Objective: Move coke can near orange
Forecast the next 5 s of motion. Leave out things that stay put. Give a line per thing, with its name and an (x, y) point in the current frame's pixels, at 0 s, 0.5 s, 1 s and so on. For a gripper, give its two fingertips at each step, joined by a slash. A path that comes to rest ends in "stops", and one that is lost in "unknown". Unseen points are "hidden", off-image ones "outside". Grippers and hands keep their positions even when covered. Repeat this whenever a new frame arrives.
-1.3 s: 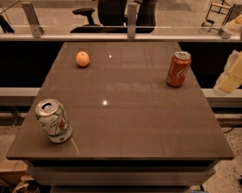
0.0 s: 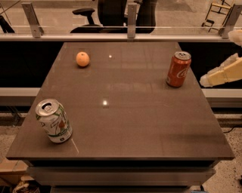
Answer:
robot gripper: (202, 81)/(230, 35) (192, 82)/(220, 42) (185, 83)/(212, 47) (181, 83)/(206, 50) (181, 78)/(207, 48) (180, 74)/(208, 47) (177, 72)/(204, 49) (170, 72)/(196, 51) (166, 73)/(190, 55) (166, 75)/(187, 59) (166, 76)/(187, 61)

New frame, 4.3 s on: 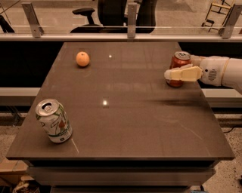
red coke can: (179, 69) (179, 69) (178, 69) (178, 70) (176, 70) (175, 70) (174, 69) (175, 60) (174, 50) (165, 38) (154, 27)
robot gripper: (166, 75)/(187, 58) (166, 76)/(187, 61) (166, 72)/(187, 56) (168, 67)/(185, 52) (170, 63)/(178, 53) (169, 63)/(177, 53) (168, 61)/(176, 51) (168, 53)/(176, 42) (166, 41)/(174, 31) (157, 27)/(164, 19) (146, 16)/(153, 7)

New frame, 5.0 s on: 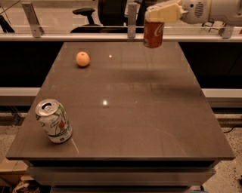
red coke can: (154, 27) (140, 25) (127, 26) (118, 30) (112, 37) (109, 43) (107, 46) (101, 49) (98, 53) (97, 55) (99, 55)
robot gripper: (146, 16)/(153, 7) (132, 13)/(138, 4) (119, 15)/(125, 6) (109, 20)/(115, 11) (104, 28)/(109, 19) (100, 35)/(105, 26) (99, 38)/(104, 29) (93, 41)/(99, 32) (90, 45)/(95, 36) (88, 47)/(94, 38) (91, 47)/(97, 38)

